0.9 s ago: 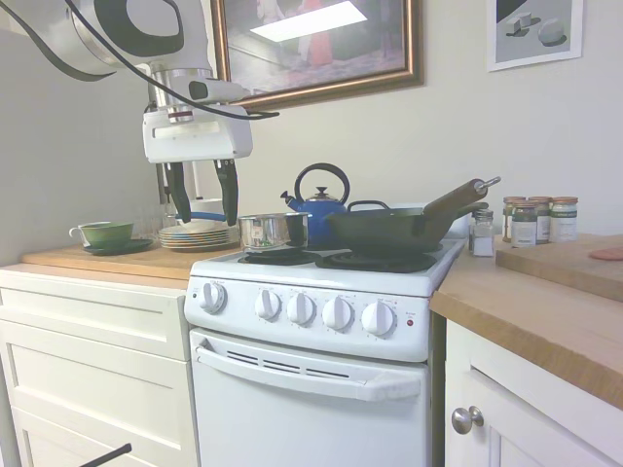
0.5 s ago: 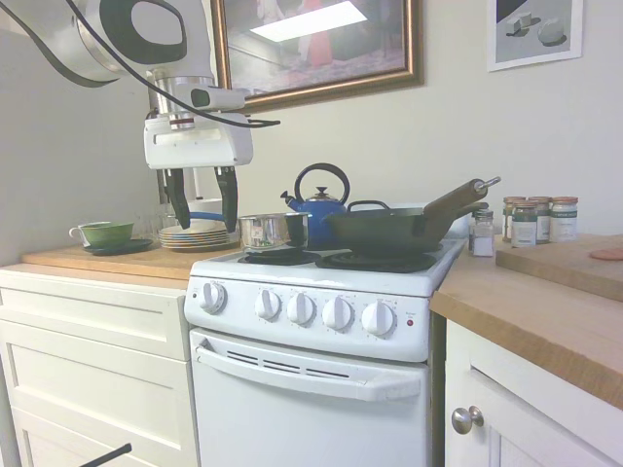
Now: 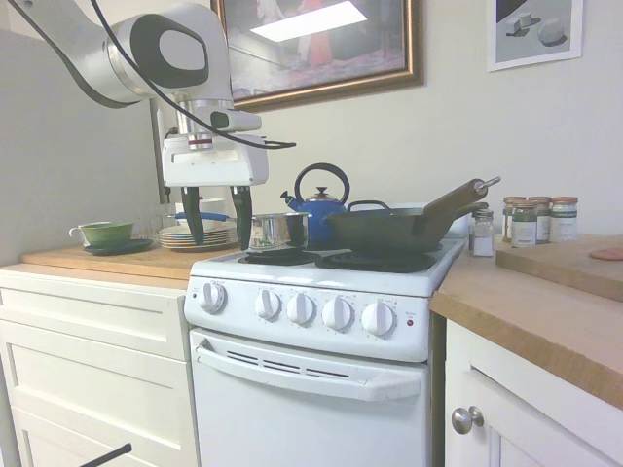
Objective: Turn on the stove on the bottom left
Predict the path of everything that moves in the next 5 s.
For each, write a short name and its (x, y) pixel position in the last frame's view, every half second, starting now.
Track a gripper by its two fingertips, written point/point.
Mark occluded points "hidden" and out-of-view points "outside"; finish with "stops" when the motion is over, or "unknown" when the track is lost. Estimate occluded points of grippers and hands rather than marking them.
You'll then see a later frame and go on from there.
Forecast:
gripper: (241, 242)/(204, 239) (262, 263)/(227, 258) (272, 273)/(237, 267) (271, 277)/(246, 272) (266, 276)/(254, 274) (261, 277)/(261, 276) (263, 287)/(263, 287) (264, 287)/(264, 287) (267, 290)/(267, 290) (265, 290)/(265, 290) (260, 291)/(260, 291)

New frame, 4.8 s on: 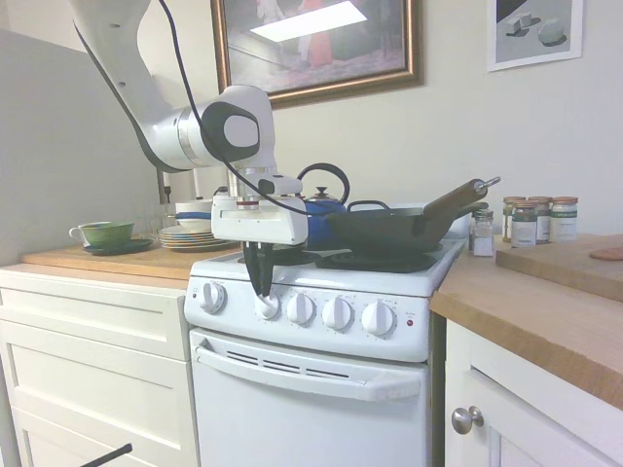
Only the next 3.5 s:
gripper: (262, 289)/(262, 289) (259, 293)/(259, 293) (256, 299)/(256, 299) (255, 311)/(255, 311) (256, 315)/(256, 315) (242, 302)/(242, 302) (235, 284)/(235, 284) (226, 280)/(224, 280)

